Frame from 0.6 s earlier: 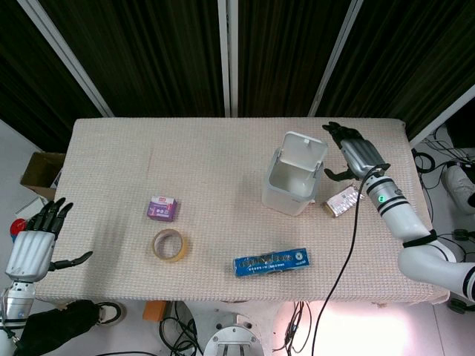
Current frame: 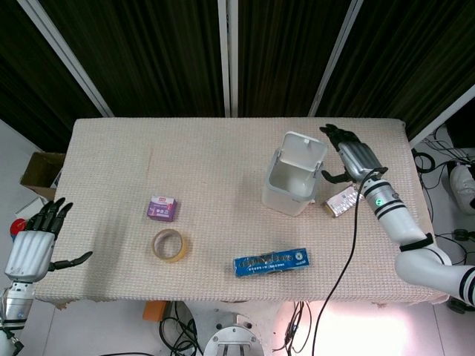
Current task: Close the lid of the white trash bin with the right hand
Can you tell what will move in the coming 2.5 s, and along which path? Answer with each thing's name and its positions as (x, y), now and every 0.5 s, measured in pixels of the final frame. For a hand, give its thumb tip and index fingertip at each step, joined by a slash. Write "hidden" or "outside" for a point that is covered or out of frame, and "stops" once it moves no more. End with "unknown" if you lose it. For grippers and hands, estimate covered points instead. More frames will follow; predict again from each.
white trash bin lid: (303, 151) (301, 153) (297, 166) (295, 173) stops
right robot hand: (322, 171)/(321, 128) (314, 175)/(312, 139) (310, 199)/(299, 162) (309, 212)/(294, 175) (342, 218)/(333, 180) (398, 225)/(401, 185)

